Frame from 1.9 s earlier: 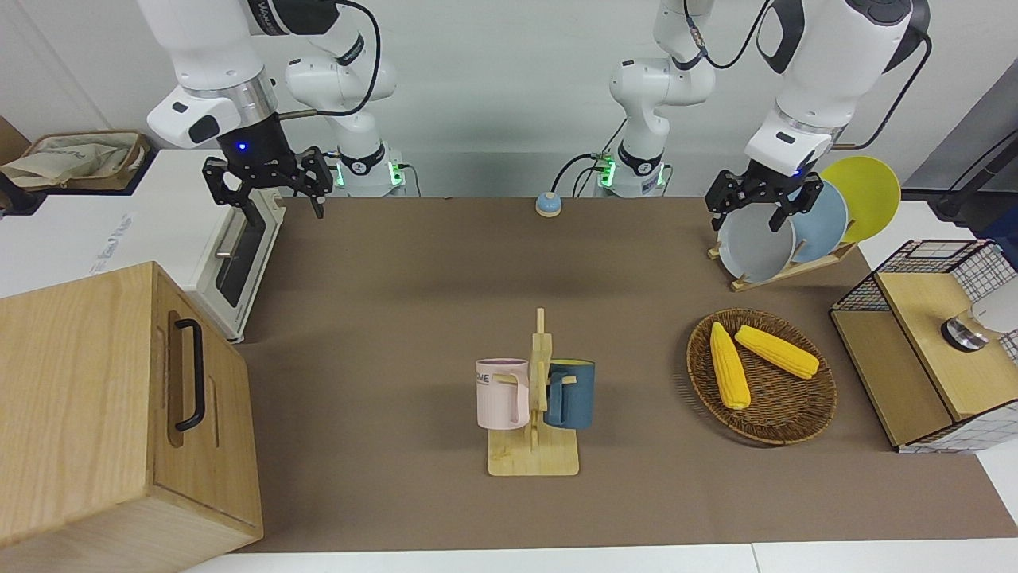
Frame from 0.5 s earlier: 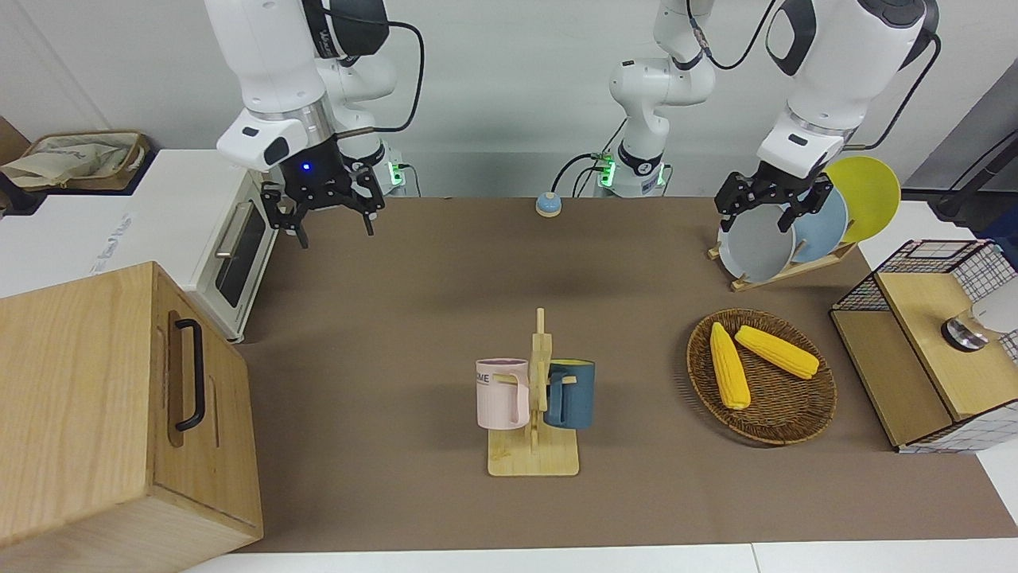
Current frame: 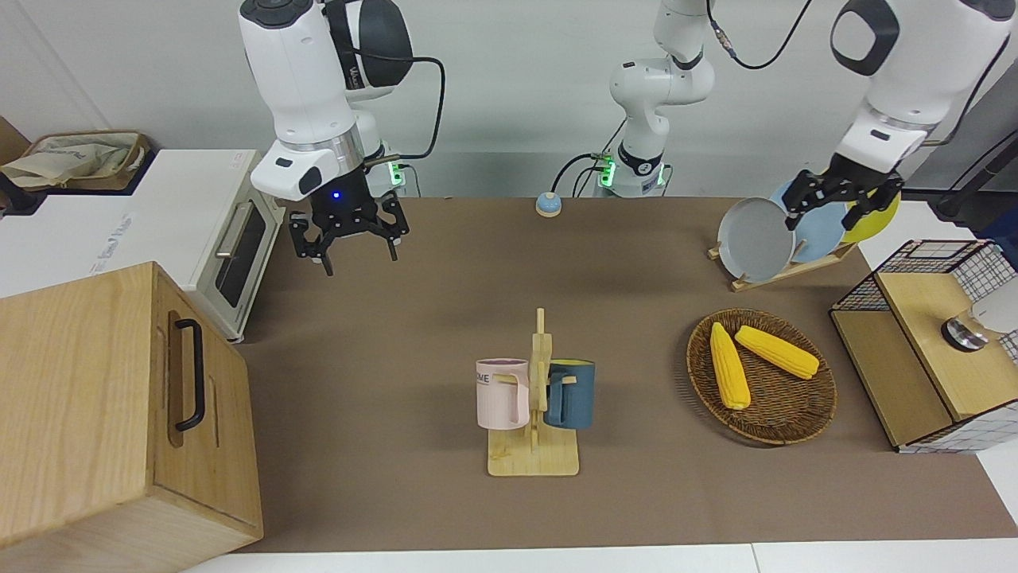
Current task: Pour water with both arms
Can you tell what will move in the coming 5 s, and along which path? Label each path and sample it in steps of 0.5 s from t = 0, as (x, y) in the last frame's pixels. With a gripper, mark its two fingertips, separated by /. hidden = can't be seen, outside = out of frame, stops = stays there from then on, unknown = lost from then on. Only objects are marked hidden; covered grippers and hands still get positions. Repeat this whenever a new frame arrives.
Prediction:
left gripper: (331, 275)/(394, 261) (372, 298)/(433, 279) (410, 325)/(468, 301) (441, 357)/(490, 330) (462, 381)/(499, 356) (473, 387)/(500, 363) (481, 391)/(498, 367) (484, 392)/(496, 369) (483, 392)/(494, 371) (480, 393)/(489, 375) (479, 393)/(487, 376)
right gripper: (789, 229)/(846, 229) (846, 227)/(901, 228) (907, 234)/(958, 235) (962, 261)/(1005, 257) (981, 298)/(1012, 284) (978, 315)/(998, 296) (978, 324)/(988, 303) stops

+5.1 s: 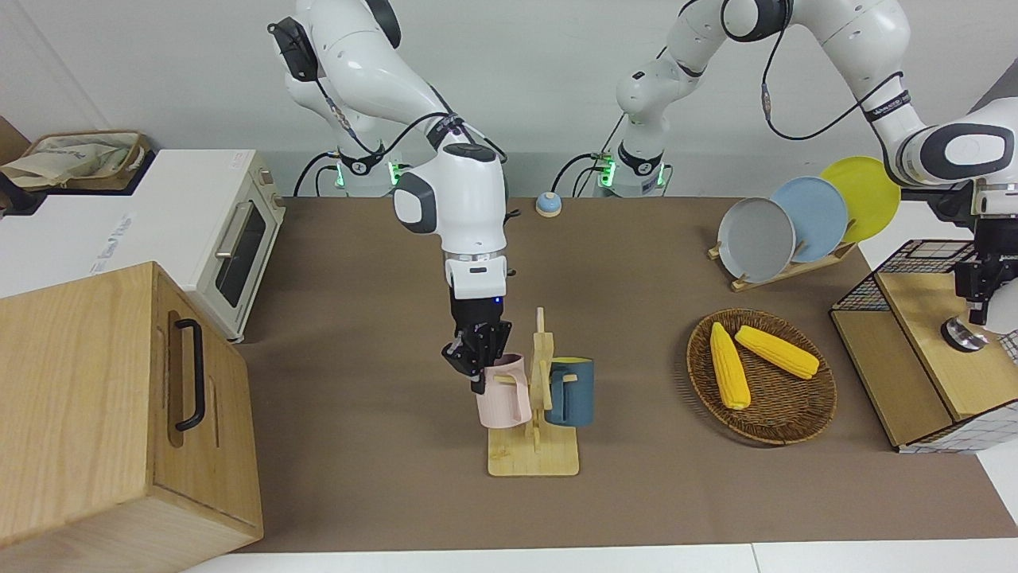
pink mug: (503, 390) (503, 387) (503, 387) (500, 388) (493, 390) (491, 387) (479, 388) (461, 385) (428, 367) (418, 325) (462, 289)
white bottle with silver cap: (997, 312) (1005, 310) (1011, 309) (1014, 305) (1016, 298) (1016, 285) (1013, 267) (997, 252) (964, 238) (916, 229) (858, 217)
left gripper: (479, 393)/(487, 376) (479, 393)/(487, 376) (479, 393)/(487, 376) (476, 394)/(484, 377) (469, 396)/(477, 378) (467, 393)/(475, 376) (455, 394)/(463, 377) (436, 390)/(445, 372) (402, 372)/(412, 355) (391, 330)/(402, 314) (436, 294)/(448, 279)
right gripper: (978, 325)/(985, 306) (986, 323)/(992, 304) (997, 320)/(1004, 301) (1008, 315)/(1014, 296) (1015, 306)/(1016, 286) (1013, 293)/(1016, 274) (1008, 277)/(1015, 258) (979, 269)/(987, 249) (931, 261)/(941, 240) (873, 254)/(887, 233) (818, 241)/(834, 223)

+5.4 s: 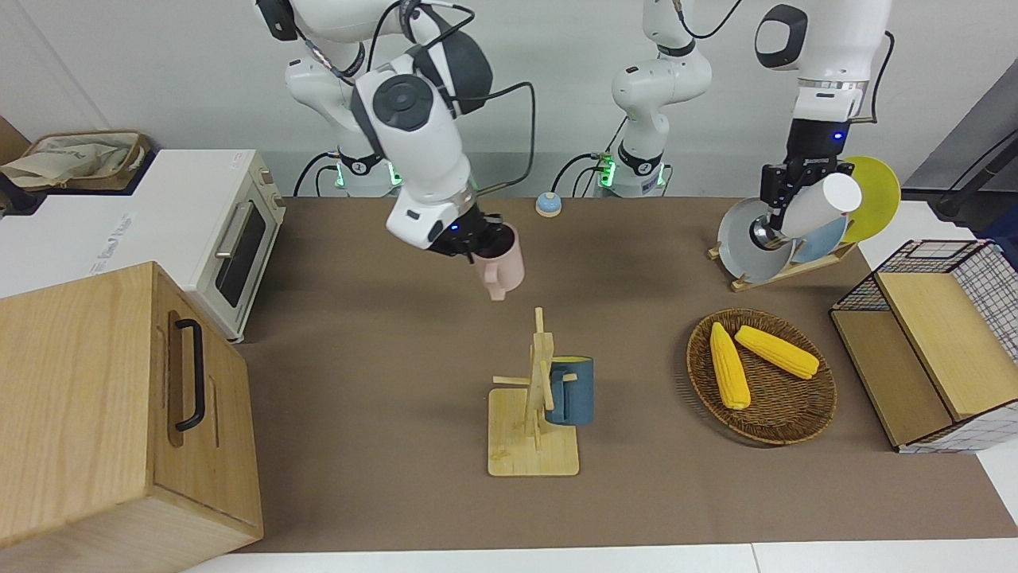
pink mug: (498, 259) (579, 245) (620, 256) (635, 271) (643, 285) stops
white bottle with silver cap: (811, 209) (768, 212) (747, 216) (740, 218) (736, 220) (736, 220) (729, 220) (711, 222) (686, 218) (669, 218) (660, 224)
left gripper: (472, 264)/(485, 250) (553, 248)/(567, 235) (595, 257)/(608, 244) (612, 269)/(625, 258) (617, 281)/(638, 270) (606, 285)/(646, 275) (586, 283)/(636, 275) (537, 286)/(588, 279) (447, 299)/(500, 289) (363, 296)/(420, 285) (293, 279)/(353, 271)
right gripper: (773, 231)/(792, 215) (733, 231)/(757, 216) (714, 233)/(740, 219) (708, 235)/(733, 220) (705, 236)/(730, 221) (705, 236)/(730, 221) (698, 235)/(725, 222) (681, 234)/(710, 224) (656, 227)/(691, 221) (643, 223)/(682, 220) (636, 226)/(676, 223)

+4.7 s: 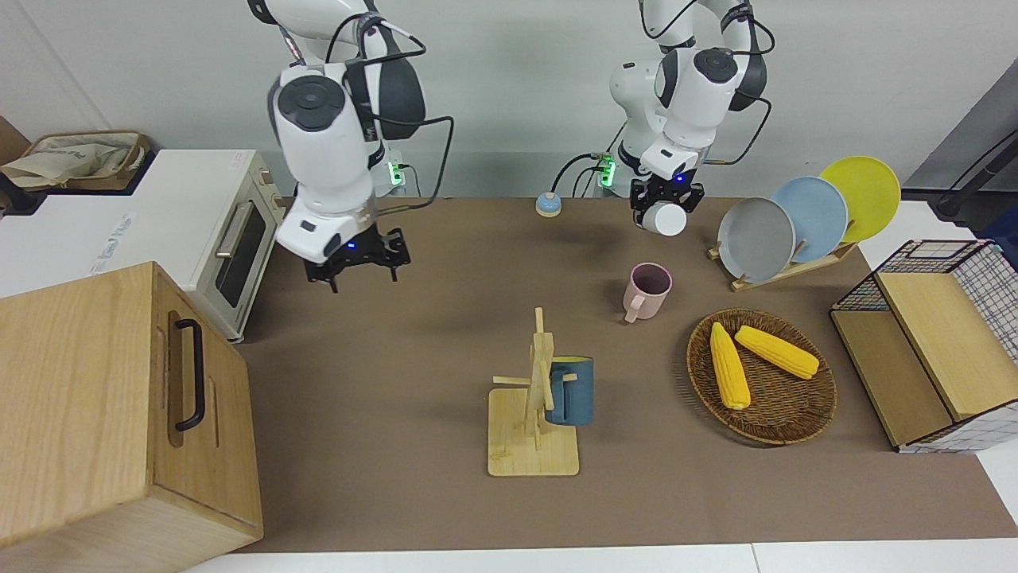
white bottle with silver cap: (665, 218) (660, 229) (660, 239) (660, 242) (659, 242) (656, 240) (655, 240) (658, 235) (659, 226) (661, 219) (690, 218)
left gripper: (336, 293)/(394, 282) (276, 272)/(337, 265) (243, 258)/(307, 253) (240, 256)/(303, 251) (241, 255)/(305, 251) (249, 251)/(314, 247) stops
right gripper: (639, 223)/(679, 220) (637, 229)/(677, 226) (639, 235)/(678, 232) (639, 237)/(678, 234) (639, 237)/(677, 234) (635, 234)/(674, 232) (635, 234)/(673, 232) (637, 231)/(676, 229) (636, 227)/(676, 224) (636, 224)/(676, 220) (662, 229)/(696, 220)

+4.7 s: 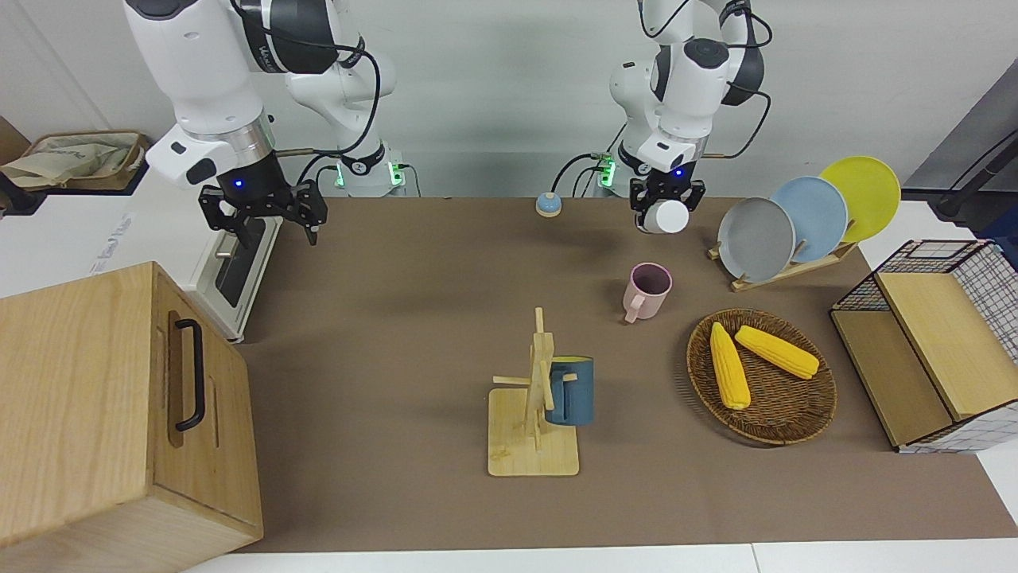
white bottle with silver cap: (663, 216) (714, 219) (797, 215) (922, 219) (984, 241) (999, 265) (1007, 291) (1006, 306) (1001, 311) stops
right gripper: (638, 223)/(678, 218) (684, 234)/(714, 221) (761, 238)/(784, 220) (880, 248)/(895, 227) (950, 262)/(961, 242) (974, 281)/(983, 261) (991, 301)/(998, 282) (988, 318)/(994, 299) (980, 325)/(986, 305) (975, 325)/(986, 303) (972, 312)/(998, 294)

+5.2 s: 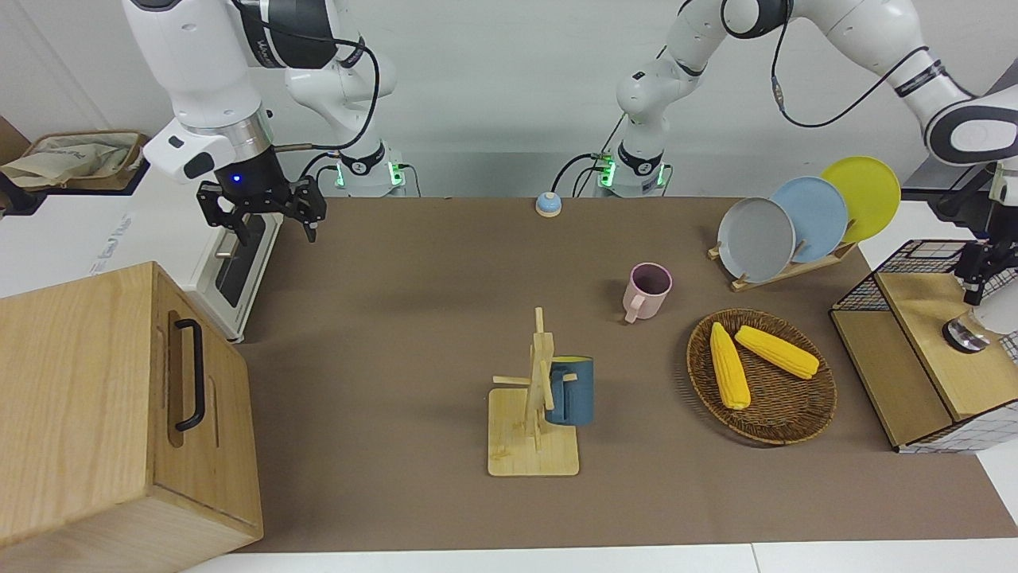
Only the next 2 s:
right gripper: (972, 306)/(1004, 290) (964, 264)/(1009, 260) (923, 240)/(975, 242) (855, 243)/(908, 236) (777, 250)/(835, 249)

